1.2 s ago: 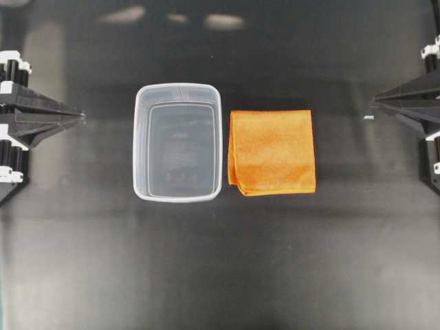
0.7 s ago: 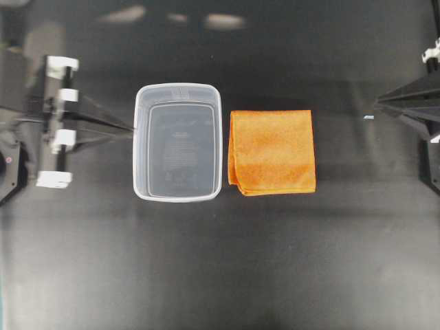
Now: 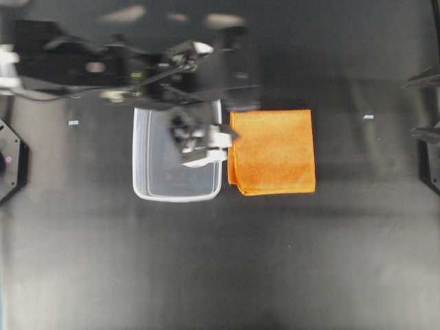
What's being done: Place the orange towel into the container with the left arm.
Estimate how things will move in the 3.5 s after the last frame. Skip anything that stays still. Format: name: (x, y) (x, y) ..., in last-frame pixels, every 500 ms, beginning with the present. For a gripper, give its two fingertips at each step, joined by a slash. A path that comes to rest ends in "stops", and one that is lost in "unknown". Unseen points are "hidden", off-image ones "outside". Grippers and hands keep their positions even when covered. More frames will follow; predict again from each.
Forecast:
orange towel: (272, 152) (272, 152) (272, 153) (271, 158) (238, 140) (185, 134) (179, 140) (180, 148)
robot's left gripper: (229, 98)/(234, 139) (272, 113)/(272, 158) (271, 139)/(269, 181) (274, 161)/(274, 167) (244, 129)/(243, 138) (177, 124)/(176, 131) (171, 126)/(171, 133) (175, 108)/(173, 155)
robot's right gripper: (426, 133)/(416, 73) outside/(439, 63) outside outside outside outside/(436, 65) stops

